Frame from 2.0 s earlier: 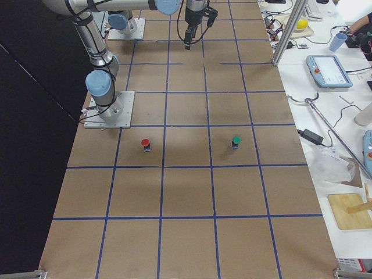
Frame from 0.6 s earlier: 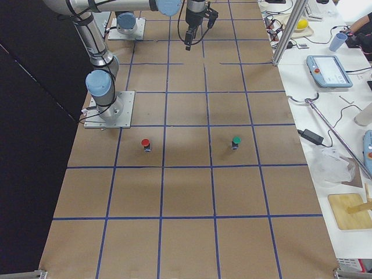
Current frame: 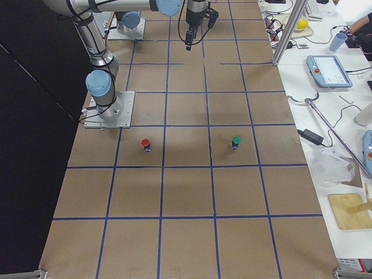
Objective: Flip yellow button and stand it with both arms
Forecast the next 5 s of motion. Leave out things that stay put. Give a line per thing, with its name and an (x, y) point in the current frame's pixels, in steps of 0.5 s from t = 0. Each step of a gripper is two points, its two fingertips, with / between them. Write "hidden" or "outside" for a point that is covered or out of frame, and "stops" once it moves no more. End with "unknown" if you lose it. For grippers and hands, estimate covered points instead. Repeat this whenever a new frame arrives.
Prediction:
robot's left gripper: outside outside outside outside/(187, 2) outside/(188, 4) (194, 2)/(186, 6) (193, 3)/(186, 7) (192, 4)/(187, 7) (194, 2)/(190, 4) outside/(196, 1) (203, 7)/(201, 7)
robot's right gripper: (193, 40)/(188, 50) (193, 40)/(188, 50) (194, 40)/(188, 50) (194, 40)/(188, 51) (194, 40)/(188, 51) (195, 40)/(189, 51) (195, 39)/(189, 50) (196, 39)/(189, 50) (195, 39)/(189, 50) (197, 37)/(189, 48) (205, 24)/(192, 35)

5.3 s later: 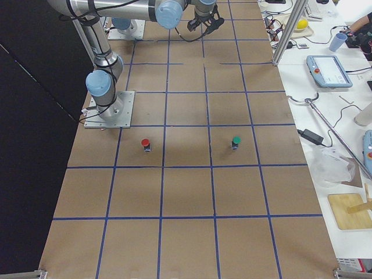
robot's left gripper: (202, 9)/(201, 7) (200, 1)/outside outside outside outside outside outside outside outside outside (203, 3)/outside
robot's right gripper: (208, 18)/(194, 29) (211, 11)/(196, 22) (213, 4)/(198, 14) outside/(197, 5) outside outside outside outside outside outside (211, 21)/(204, 26)

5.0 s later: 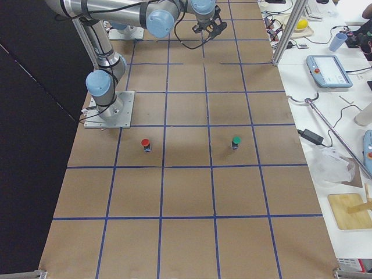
yellow push button: hidden (203, 58) (204, 74) (204, 97) (203, 117) (202, 137) (200, 139) (197, 140) (195, 141) stops
robot's left gripper: (203, 3)/outside (202, 6)/(204, 6) (199, 1)/(201, 6) outside outside outside outside outside outside outside outside
robot's right gripper: (210, 23)/(204, 28) (206, 51)/(201, 56) (204, 69)/(199, 74) (209, 98)/(204, 102) (211, 124)/(206, 127) (204, 137)/(199, 140) (199, 138)/(194, 140) (198, 139)/(193, 141) (197, 141)/(192, 143) (197, 142)/(189, 145) (200, 139)/(189, 144)

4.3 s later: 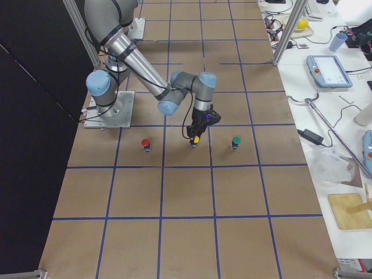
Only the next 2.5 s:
robot's right gripper: (197, 142)/(191, 144) (198, 141)/(188, 145) (204, 130)/(193, 137) (213, 99)/(204, 109) (209, 56)/(205, 66) (196, 35)/(193, 46)

